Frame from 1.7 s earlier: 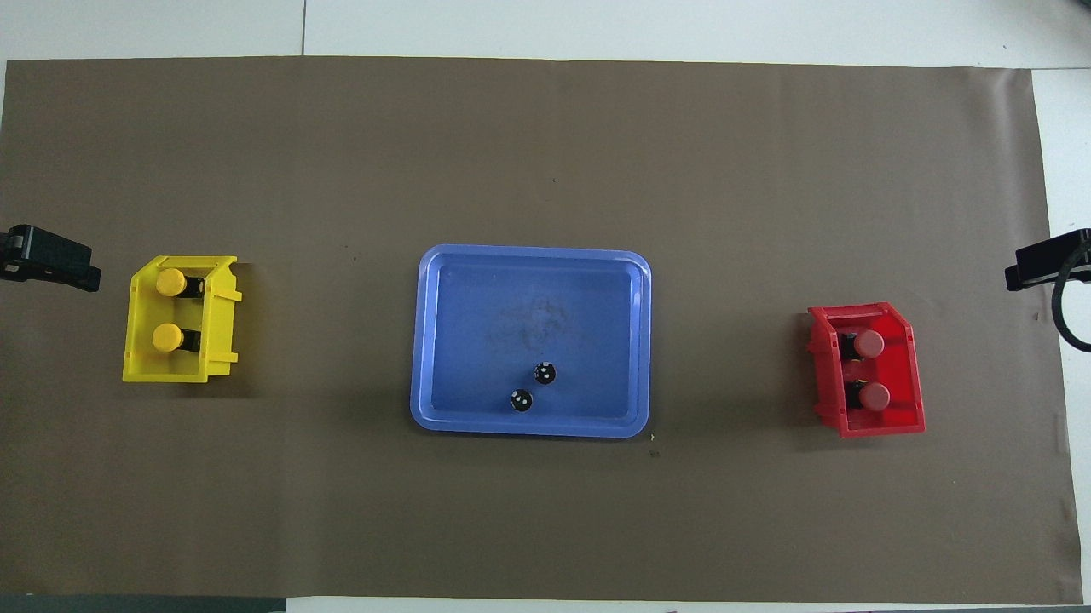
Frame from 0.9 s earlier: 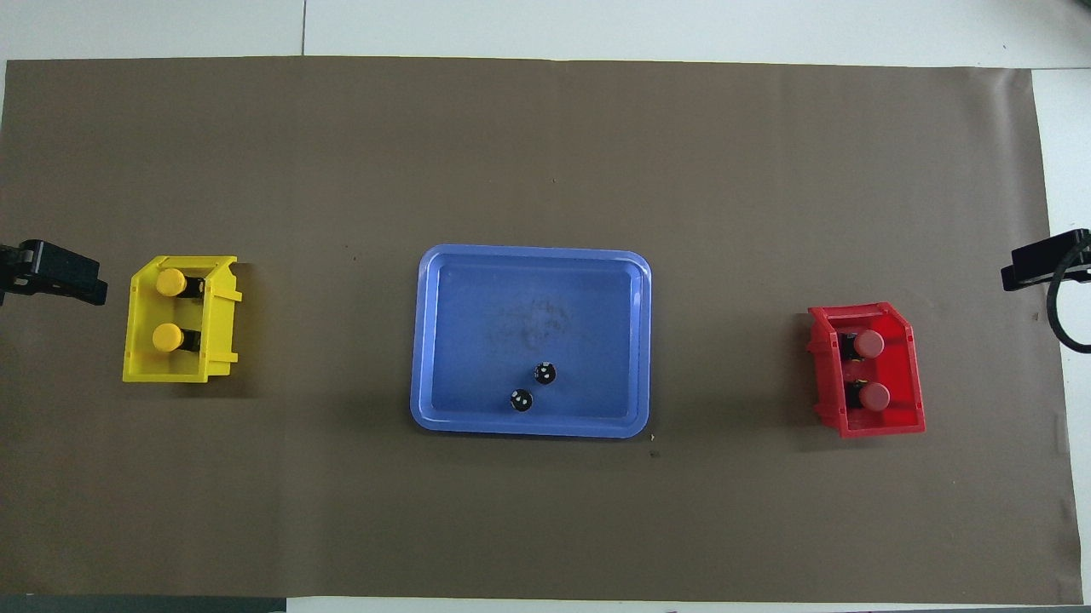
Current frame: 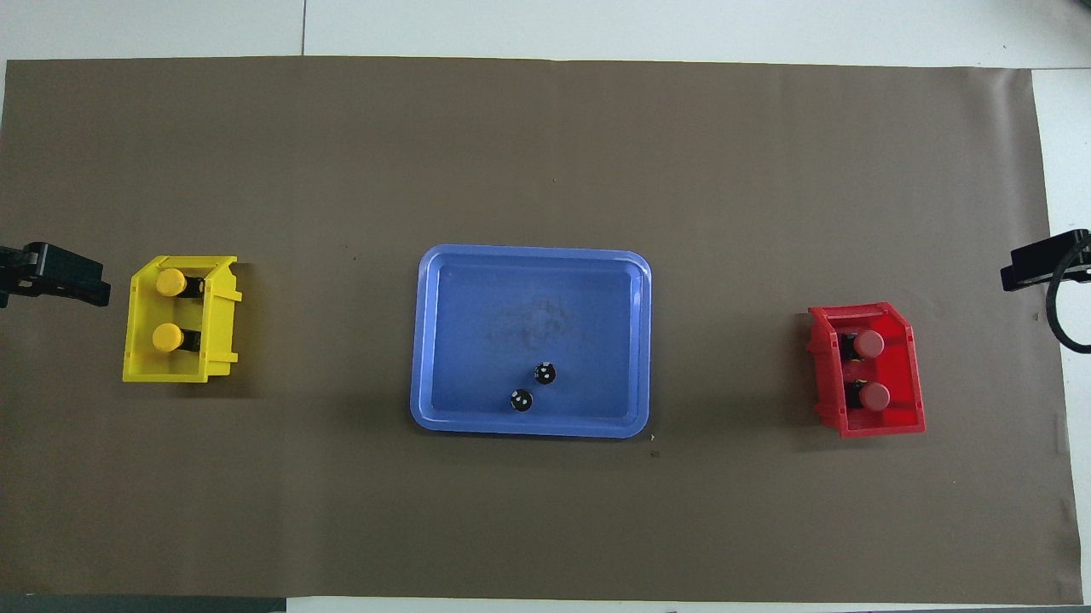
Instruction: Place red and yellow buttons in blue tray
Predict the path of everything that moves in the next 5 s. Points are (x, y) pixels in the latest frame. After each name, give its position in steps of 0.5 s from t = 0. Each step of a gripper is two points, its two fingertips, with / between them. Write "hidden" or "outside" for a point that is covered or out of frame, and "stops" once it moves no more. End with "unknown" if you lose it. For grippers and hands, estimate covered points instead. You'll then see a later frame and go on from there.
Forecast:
red push button: (863, 346) (863, 346) (863, 346) (863, 346) (863, 346) (863, 346) (863, 346) hidden hidden (771, 284) (626, 281)
robot's left gripper: (97, 294)/(1, 296) (98, 293)/(2, 296) (97, 293)/(1, 295) (95, 293)/outside (98, 294)/(2, 296) (71, 293)/outside (83, 295)/outside (116, 332)/(34, 330) (145, 325)/(85, 325) (174, 315)/(122, 315) (185, 326)/(134, 326)
robot's right gripper: outside/(1014, 278) outside/(997, 270) (994, 261)/(911, 267) (921, 290)/(860, 294) (891, 316)/(843, 319) (887, 327)/(845, 331) (893, 335)/(852, 339) (880, 338)/(853, 340) (903, 323)/(873, 327) (790, 262)/(756, 264) (582, 285)/(554, 283)

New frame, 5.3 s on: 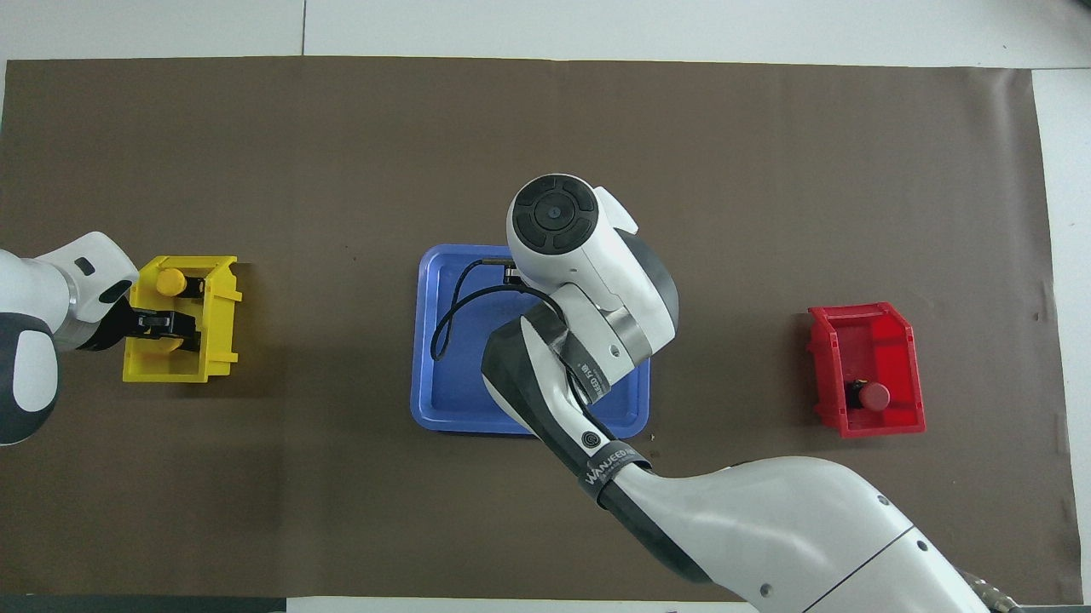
red push button: (869, 397) (869, 397) (869, 397) (869, 397) (869, 397) (869, 397) (869, 397) hidden hidden hidden (696, 274)
yellow push button: (174, 339) (174, 339) (171, 331) (203, 306) (333, 285) (440, 294) (474, 305) (490, 310) stops
robot's left gripper: (187, 329)/(136, 329) (188, 334)/(143, 334) (181, 331)/(152, 331) (145, 295)/(111, 294) (360, 279)/(328, 284) (457, 281)/(430, 287) (490, 303)/(462, 306) (499, 306)/(472, 308) (510, 295)/(466, 300) (419, 263)/(348, 276) (214, 259)/(130, 264)
robot's right gripper: (574, 290)/(547, 288) (563, 303)/(533, 301) (616, 260)/(550, 251) (835, 281)/(761, 279) (920, 361)/(863, 365) (902, 377)/(857, 382) (899, 379)/(859, 385) (891, 389)/(854, 395) (884, 391)/(857, 396) (932, 340)/(902, 347) (724, 270)/(692, 271)

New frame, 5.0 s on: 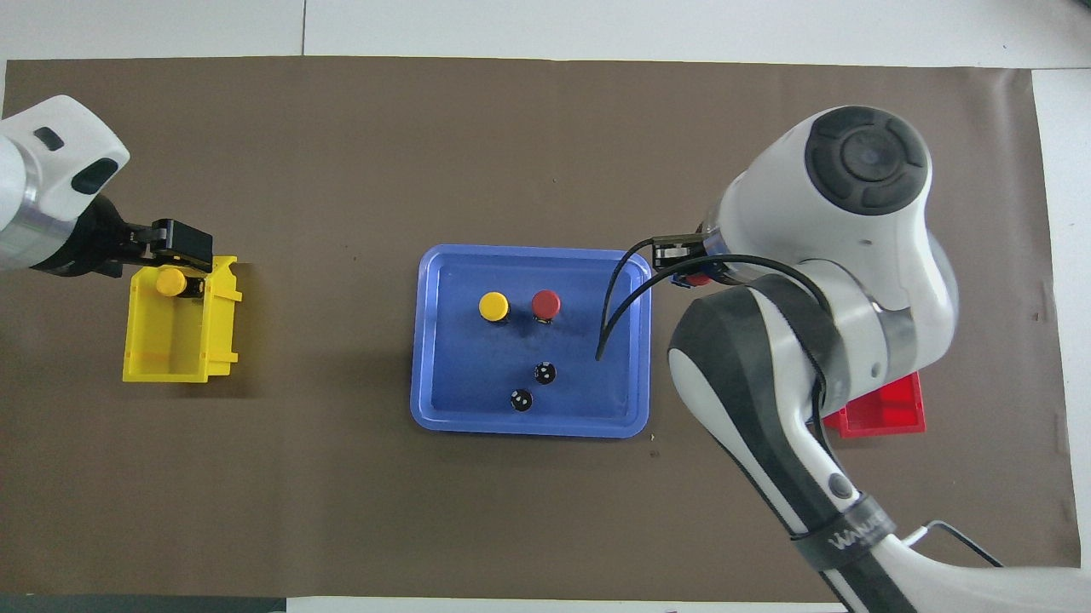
red push button: (696, 274) (614, 287) (610, 300) stops
yellow push button: (177, 283) (177, 283) (177, 283) (177, 283) (177, 283) (177, 283) (177, 283) (177, 283) (177, 283) (175, 280) (224, 278)
robot's left gripper: (202, 262)/(117, 266) (136, 286)/(46, 286) (99, 287)/(9, 288) (94, 285)/(4, 288) (116, 275)/(33, 278) (166, 275)/(104, 279) (189, 280)/(139, 282) (189, 278)/(145, 280) (196, 279)/(155, 281) (187, 277)/(159, 279) (152, 261)/(121, 262)
robot's right gripper: (710, 269)/(678, 270) (630, 282)/(601, 281) (625, 296)/(598, 296) (643, 290)/(587, 289) (795, 228)/(717, 215) (1041, 236)/(940, 224) outside/(1014, 253) outside/(1017, 263) stops

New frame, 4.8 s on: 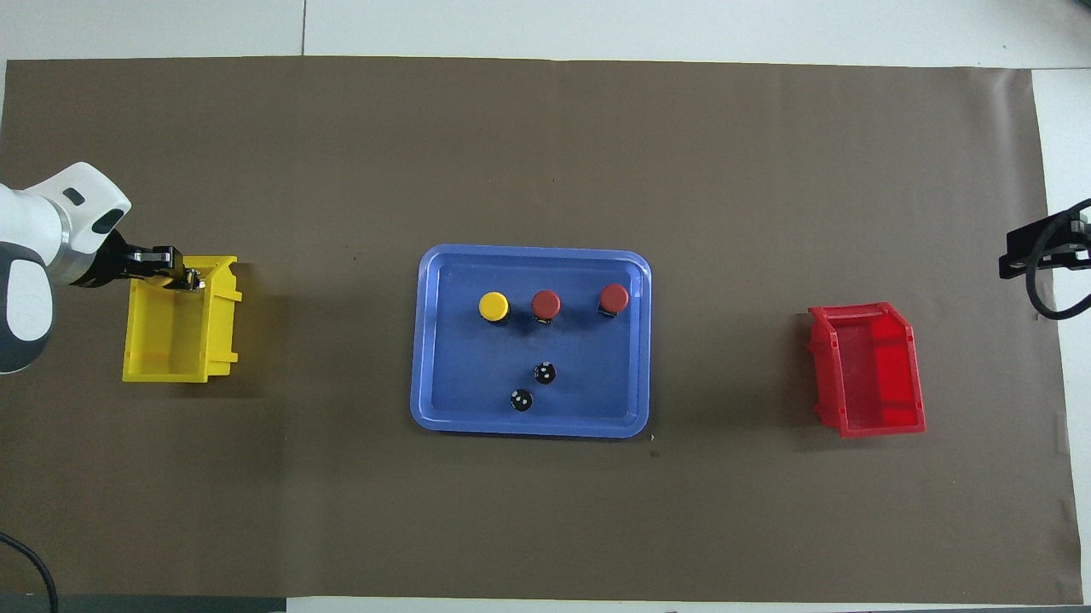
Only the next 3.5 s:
yellow push button: (172, 278) (283, 279) (397, 289) (440, 299) (449, 307) stops
robot's left gripper: (175, 270)/(147, 271) (193, 242)/(159, 245) (421, 278)/(391, 283) (452, 287)/(424, 291) (460, 296)/(433, 300) (469, 299)/(420, 306) (387, 279)/(312, 288) (180, 258)/(97, 258)

